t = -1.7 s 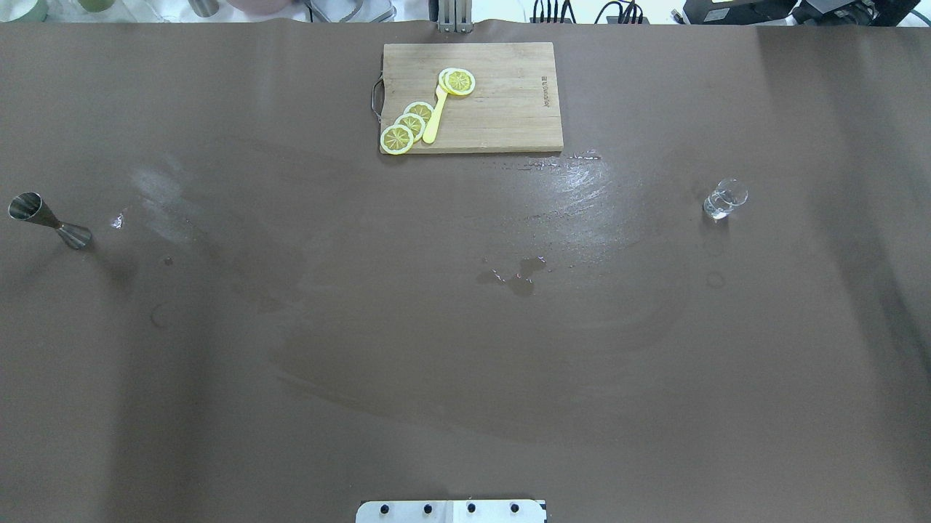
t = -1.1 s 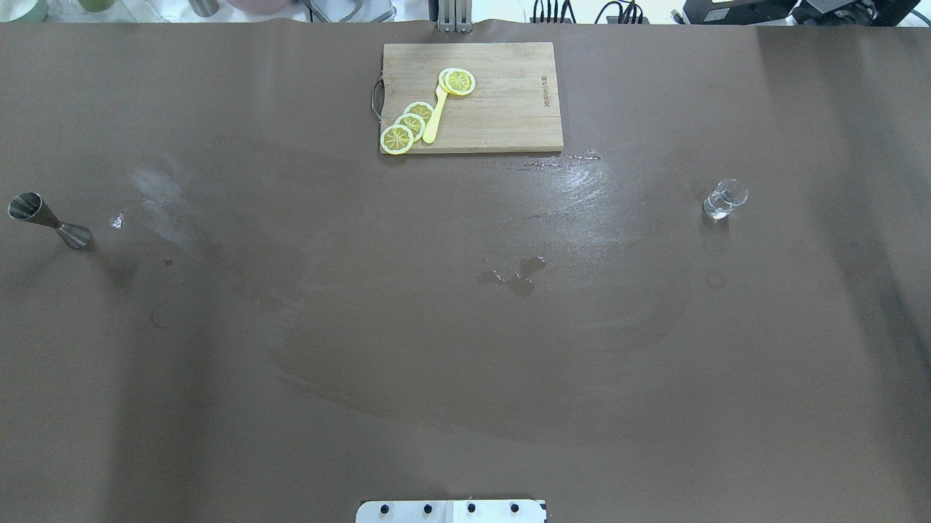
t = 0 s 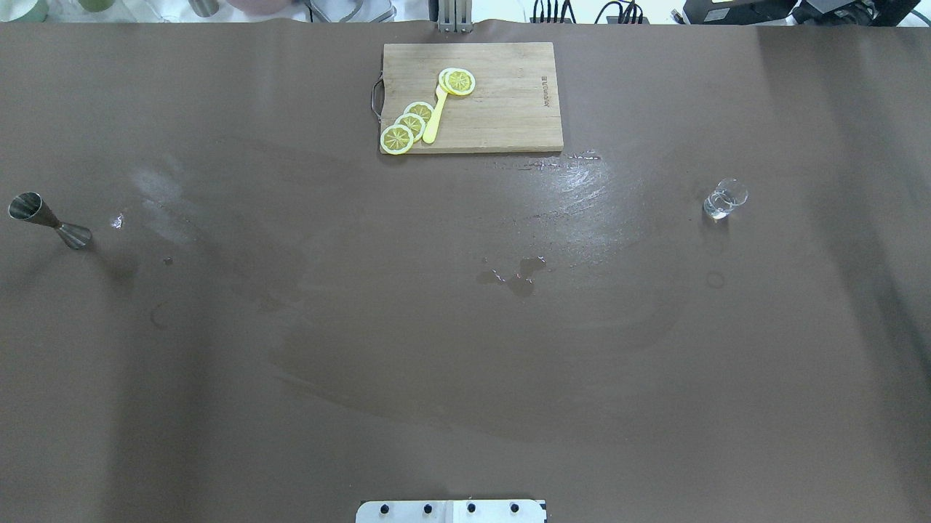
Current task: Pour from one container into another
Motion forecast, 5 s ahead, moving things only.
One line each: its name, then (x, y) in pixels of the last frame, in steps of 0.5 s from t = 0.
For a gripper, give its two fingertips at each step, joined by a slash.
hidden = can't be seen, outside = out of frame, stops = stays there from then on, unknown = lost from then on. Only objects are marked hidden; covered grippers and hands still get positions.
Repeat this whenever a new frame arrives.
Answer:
robot's right gripper: outside outside outside outside (930, 203)/outside (927, 202)/outside (895, 168)/outside (869, 132)/(921, 135) (800, 124)/(842, 119) (796, 138)/(824, 125) (798, 191)/(812, 159)

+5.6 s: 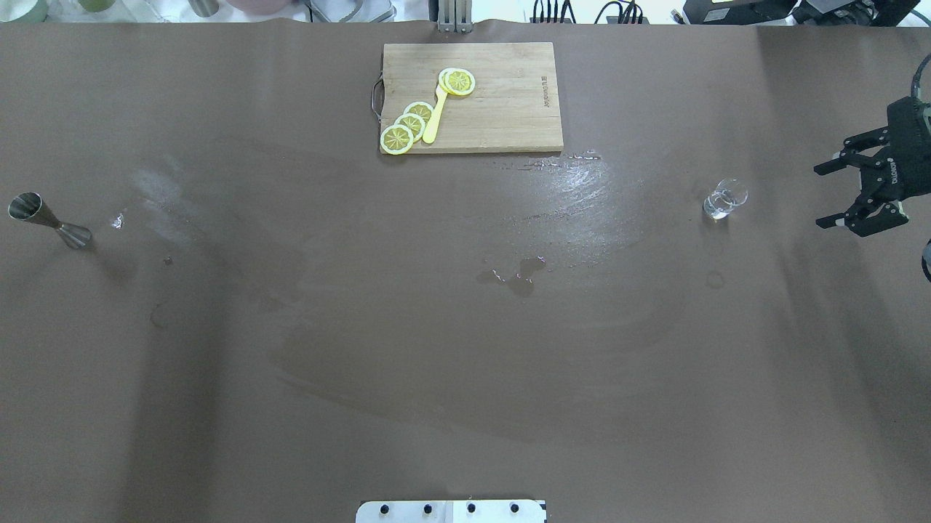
robot's right gripper: (817, 222)/(815, 174) (807, 239)/(801, 191) (798, 221)/(791, 174) (775, 209)/(767, 164) (766, 211)/(757, 166) (753, 215)/(743, 170) (744, 218)/(734, 173) (733, 220)/(723, 175) (732, 226)/(721, 181) stops

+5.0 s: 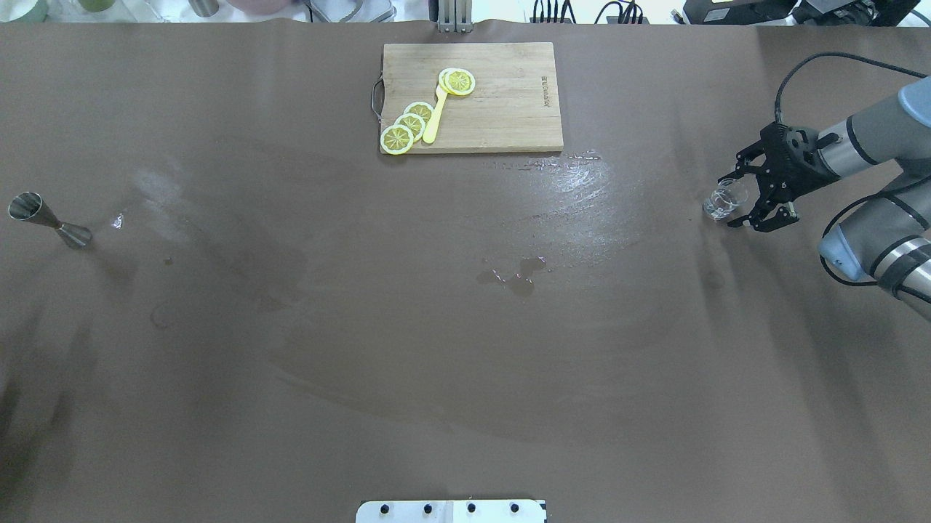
small clear glass cup: (724, 199) (724, 199) (725, 196) (727, 187) (732, 159) (730, 138) (723, 123) (711, 113) (702, 118) (695, 122) (691, 124)
steel double-cone jigger: (51, 221) (51, 221) (51, 221) (51, 221) (51, 221) (51, 221) (51, 221) (51, 221) (58, 218) (71, 212) (126, 184)
robot's left gripper: outside outside outside/(11, 323) outside/(51, 301) (7, 264)/(59, 257) (11, 236)/(62, 224) (27, 227)/(74, 214) (25, 212)/(67, 199) (46, 207)/(75, 196) (69, 201)/(81, 197) (118, 172)/(130, 168)
robot's right gripper: (729, 224)/(720, 185) (728, 224)/(719, 185) (724, 219)/(718, 192) (726, 203)/(721, 179) (730, 177)/(725, 152) (725, 152)/(721, 126) (719, 144)/(717, 118) (708, 132)/(706, 105) (698, 134)/(697, 108) (691, 141)/(689, 115) (686, 145)/(684, 119)

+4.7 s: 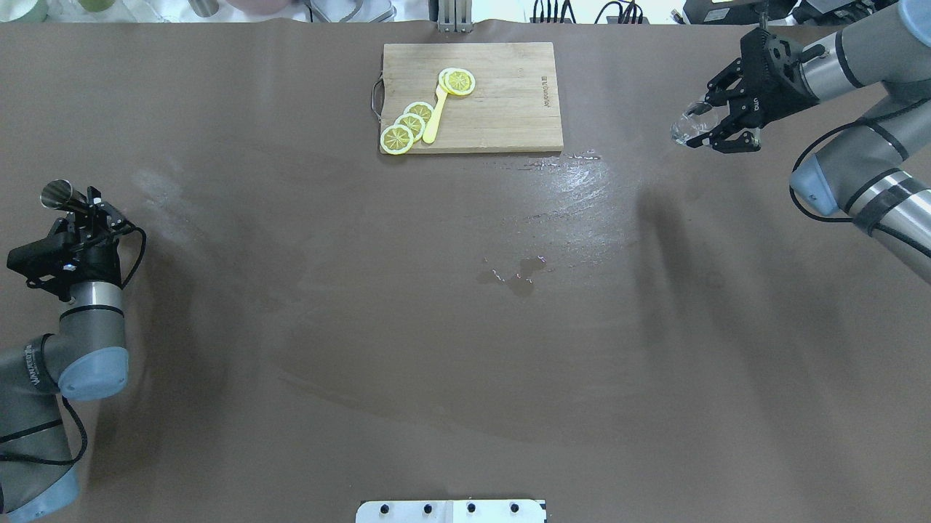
small clear glass cup: (692, 125) (689, 124) (678, 111) (671, 93) (666, 79) (634, 104) (608, 124) (599, 136) (592, 150) (594, 162) (604, 172)
steel double-cone jigger: (79, 208) (172, 161) (300, 119) (408, 121) (478, 136) (490, 179) (500, 210) (510, 214) (523, 218) (533, 218) (539, 216)
robot's left gripper: (83, 192)/(95, 188) (175, 147)/(187, 143) (302, 106)/(316, 105) (408, 113)/(421, 115) (475, 130)/(488, 135) (492, 177)/(504, 184) (502, 205)/(513, 212) (512, 210)/(523, 217) (522, 216)/(534, 224) (536, 214)/(547, 222) (541, 212)/(553, 219)
robot's right gripper: (688, 144)/(686, 118) (685, 144)/(683, 117) (673, 132)/(672, 105) (665, 116)/(663, 86) (662, 104)/(659, 72) (630, 128)/(627, 96) (603, 150)/(599, 117) (596, 160)/(592, 127) (597, 180)/(588, 147) (591, 194)/(580, 161) (611, 201)/(598, 167)

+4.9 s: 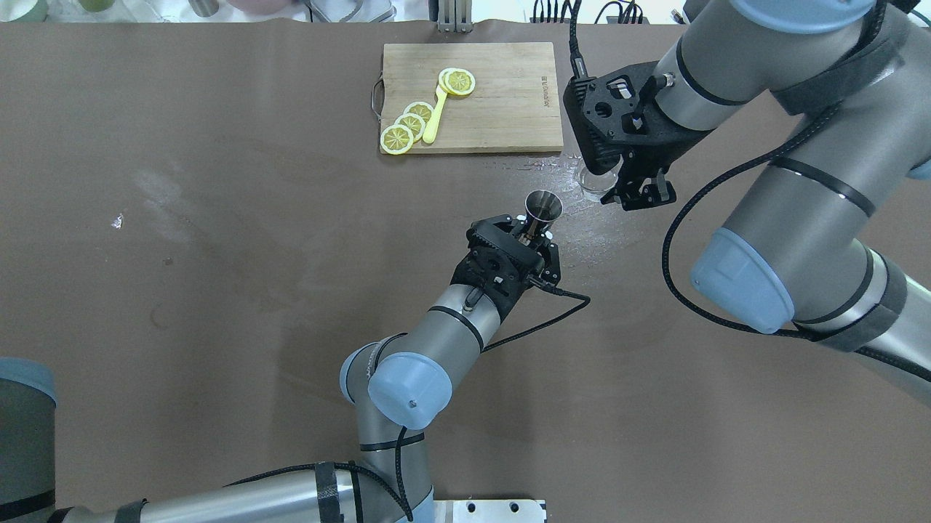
robot's right gripper: (605, 200)/(592, 166) (626, 203)/(613, 169) (620, 197)/(608, 163) (615, 191)/(603, 158) (620, 182)/(608, 149) (613, 190)/(599, 158) (614, 195)/(598, 164) (603, 187)/(587, 157) (608, 182)/(590, 154) (610, 193)/(592, 165) (614, 201)/(595, 174)

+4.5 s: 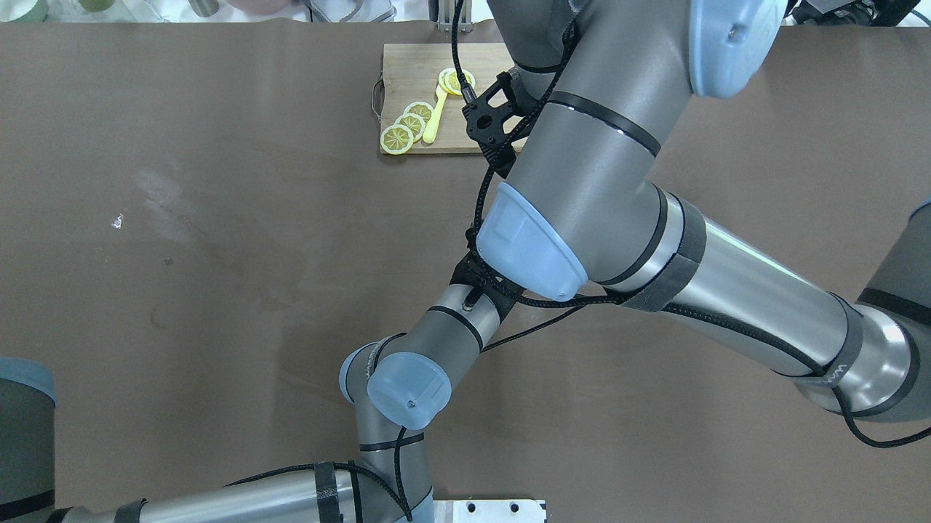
small clear glass cup: hidden hidden hidden (589, 180) (587, 182) (584, 183) (585, 180) hidden hidden (687, 123) (727, 129)
steel double-cone jigger: hidden hidden hidden hidden hidden hidden hidden hidden hidden (510, 201) (438, 168)
robot's left gripper: (541, 212)/(552, 219) (540, 212)/(552, 219) (541, 211)/(552, 219) (541, 211)/(552, 219) (541, 211)/(552, 219) (541, 211)/(552, 219) (541, 211)/(552, 219) (540, 212)/(552, 219) (540, 211)/(552, 219) (523, 196)/(534, 204) (452, 158)/(463, 166)
robot's right gripper: (610, 192)/(592, 165) (614, 200)/(595, 174) (606, 200)/(588, 174) (602, 203)/(584, 178) (609, 207)/(591, 182) (605, 205)/(587, 181) (603, 199)/(584, 175) (596, 190)/(577, 164) (634, 173)/(615, 145) (713, 146)/(694, 113) (738, 149)/(720, 115)

